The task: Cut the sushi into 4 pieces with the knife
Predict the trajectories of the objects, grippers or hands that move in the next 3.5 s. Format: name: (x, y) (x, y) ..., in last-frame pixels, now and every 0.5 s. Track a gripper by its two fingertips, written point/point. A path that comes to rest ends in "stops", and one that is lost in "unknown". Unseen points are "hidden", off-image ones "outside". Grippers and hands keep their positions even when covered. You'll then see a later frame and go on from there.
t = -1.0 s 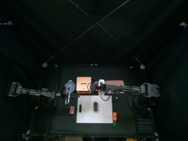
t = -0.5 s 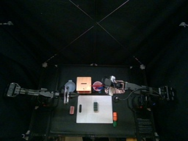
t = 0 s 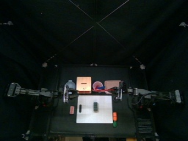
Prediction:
red plastic knife: (103, 91) (98, 95) (98, 96) (98, 96) (98, 97) stops
robot's left gripper: (77, 90)/(76, 97) (83, 91)/(83, 98) (90, 93)/(90, 100) (89, 93)/(89, 99) (88, 94)/(88, 98) (89, 97)/(88, 99) (88, 94)/(88, 102) (88, 94)/(88, 101)
robot's right gripper: (109, 91)/(109, 90) (105, 95)/(105, 95) (104, 97)/(104, 96) (103, 97)/(103, 97) (103, 97)/(103, 96) (103, 99)/(103, 99) (102, 99)/(102, 99) (103, 98)/(103, 97)

